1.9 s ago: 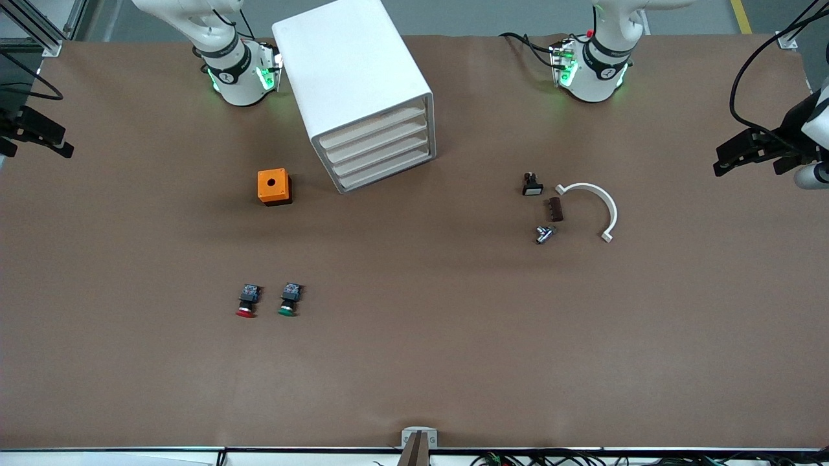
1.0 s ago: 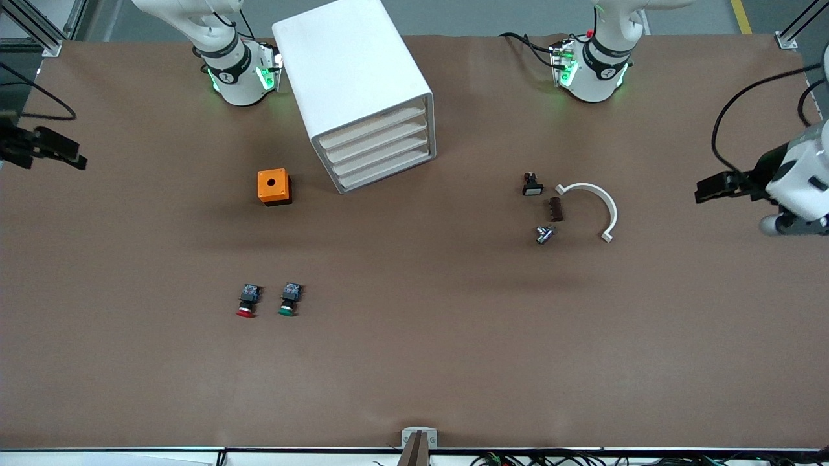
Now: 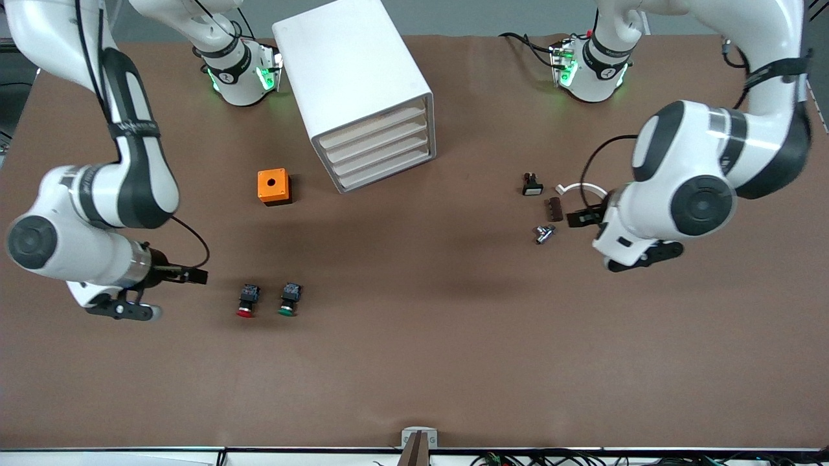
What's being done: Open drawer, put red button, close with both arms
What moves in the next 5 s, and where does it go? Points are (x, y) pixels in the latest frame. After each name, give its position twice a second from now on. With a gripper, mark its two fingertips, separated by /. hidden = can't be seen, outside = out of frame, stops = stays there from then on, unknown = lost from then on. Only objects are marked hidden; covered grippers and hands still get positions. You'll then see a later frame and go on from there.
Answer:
red push button: (247, 300) (247, 300) (247, 300) (247, 300) (247, 300) (247, 300) (243, 298) (236, 289) (238, 278) (268, 261) (312, 233)
white cabinet drawer: (365, 109) (365, 109) (365, 109) (365, 109) (365, 109) (365, 109) (365, 109) (365, 109) (367, 113) (373, 128) (379, 143)
robot's left gripper: (576, 216)/(618, 204) (500, 216)/(529, 187) (457, 210)/(469, 175) (429, 195)/(430, 163) (410, 170)/(410, 152) (403, 151)/(403, 137) (397, 138)/(397, 125) (396, 126)/(395, 118) (395, 122)/(395, 119) (403, 135)/(402, 133) (415, 157)/(415, 154)
robot's right gripper: (166, 275)/(204, 280) (198, 287)/(233, 293) (222, 290)/(255, 297) (226, 287)/(258, 295) (233, 288)/(260, 296) (241, 290)/(255, 294) (238, 288)/(252, 293) (228, 277)/(243, 282) (241, 259)/(255, 267) (271, 244)/(284, 253) (319, 216)/(331, 227)

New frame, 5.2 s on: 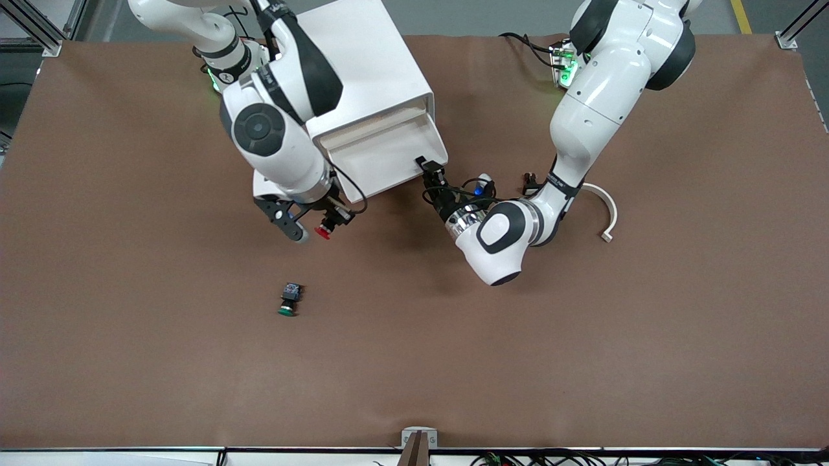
red push button: (329, 223) (357, 195) (384, 170) (404, 159) (407, 161) (409, 161) (409, 160) (409, 160) hidden hidden hidden
white cabinet drawer: (381, 148) (384, 154) (385, 155) (385, 155) (385, 155) (385, 155) (385, 155) (385, 155) (384, 155) (381, 149) (373, 131)
robot's left gripper: (418, 161)/(418, 158) (422, 167)/(422, 163) (428, 178)/(428, 167) (430, 207)/(444, 178) (431, 223)/(454, 192) (433, 240)/(460, 212) (426, 260)/(458, 240) (410, 252)/(444, 236) (394, 228)/(428, 213) (377, 202)/(410, 189) (368, 173)/(400, 159)
robot's right gripper: (336, 205)/(348, 216) (362, 179)/(373, 191) (394, 152)/(403, 165) (410, 149)/(418, 161) (412, 148)/(422, 163) (376, 154)/(405, 177) (258, 178)/(303, 187) (131, 205)/(178, 205) (65, 199)/(113, 201) (45, 198)/(93, 200) (42, 198)/(89, 200)

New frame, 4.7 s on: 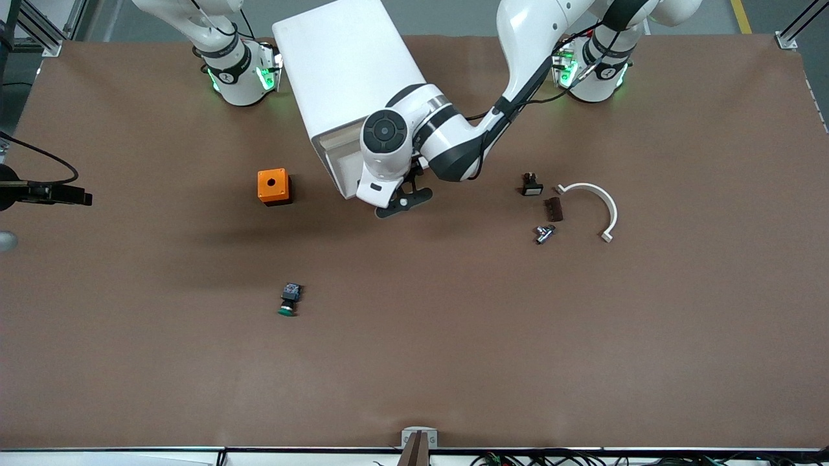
white cabinet drawer: (377, 141) (371, 126) (367, 113) stops
robot's left gripper: (374, 192)/(407, 179) (365, 168)/(397, 154) (358, 158)/(390, 143) (358, 154)/(389, 139) (359, 154)/(390, 137) (379, 174)/(413, 154) (486, 183)/(528, 167) (625, 184)/(669, 176) (740, 164)/(787, 164) (769, 200)/(821, 197) (768, 205)/(820, 202)
robot's right gripper: (42, 198)/(90, 200) (41, 198)/(89, 200) (25, 195)/(75, 197) outside/(51, 170) outside/(55, 165) (2, 157)/(55, 158) (12, 150)/(64, 150) stops

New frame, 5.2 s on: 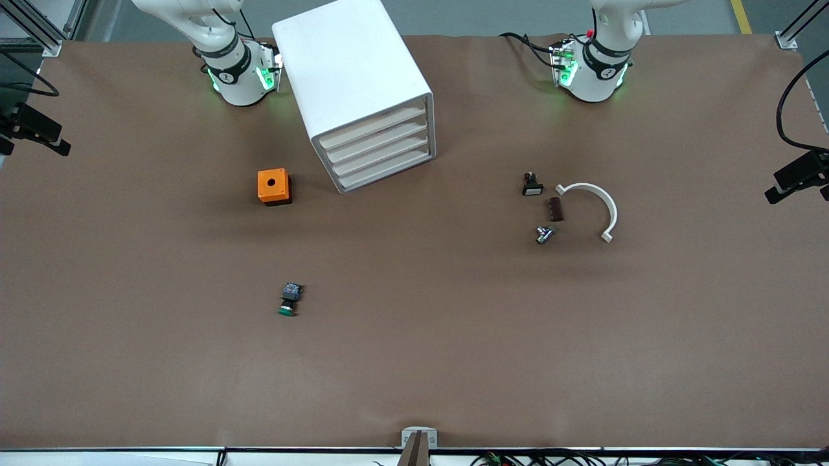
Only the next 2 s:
robot's left gripper: (770, 199)/(822, 196) (775, 199)/(828, 196) (765, 198)/(820, 196) (738, 197)/(796, 199) (725, 191)/(783, 193)

